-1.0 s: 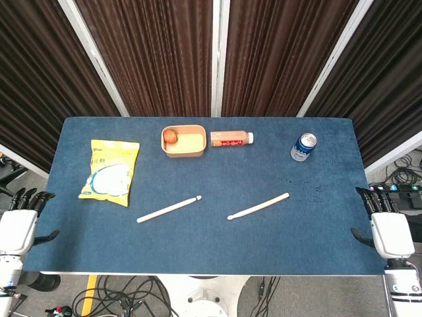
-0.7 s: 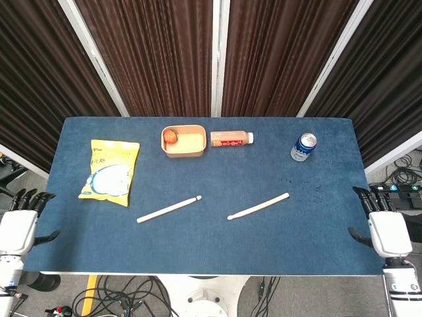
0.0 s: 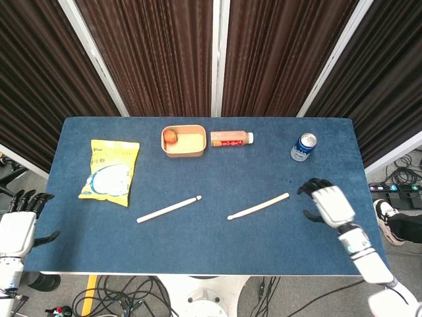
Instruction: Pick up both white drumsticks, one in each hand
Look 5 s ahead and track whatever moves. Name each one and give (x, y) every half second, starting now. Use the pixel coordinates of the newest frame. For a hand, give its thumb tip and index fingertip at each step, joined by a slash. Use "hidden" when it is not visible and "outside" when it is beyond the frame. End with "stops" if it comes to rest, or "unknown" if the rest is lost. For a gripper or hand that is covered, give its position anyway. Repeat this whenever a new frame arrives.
white drumstick: (258, 207) (258, 207) (258, 207) (258, 207) (258, 206) (257, 204) (272, 190) (295, 178) (295, 180) stops
left robot hand: (59, 232)/(54, 196) (58, 234)/(53, 197) (59, 234)/(53, 198) (59, 234)/(54, 198) (59, 234)/(54, 198) (68, 228)/(66, 192) (105, 216)/(109, 186) (146, 217)/(150, 195) (155, 216)/(159, 197) (159, 220)/(159, 202) (155, 218)/(154, 203)
right robot hand: (304, 211)/(298, 193) (279, 208)/(271, 195) (275, 206)/(267, 195) (275, 206)/(268, 195) (274, 205)/(266, 194) (274, 203)/(266, 193) (292, 192)/(288, 181) (316, 184)/(315, 173) (314, 186)/(314, 175) stops

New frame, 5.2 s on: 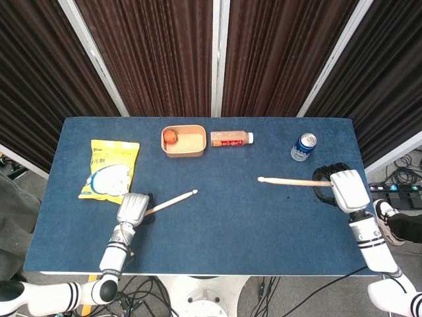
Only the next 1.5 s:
robot's right hand: (323, 177) (323, 177) (324, 178) (320, 189)

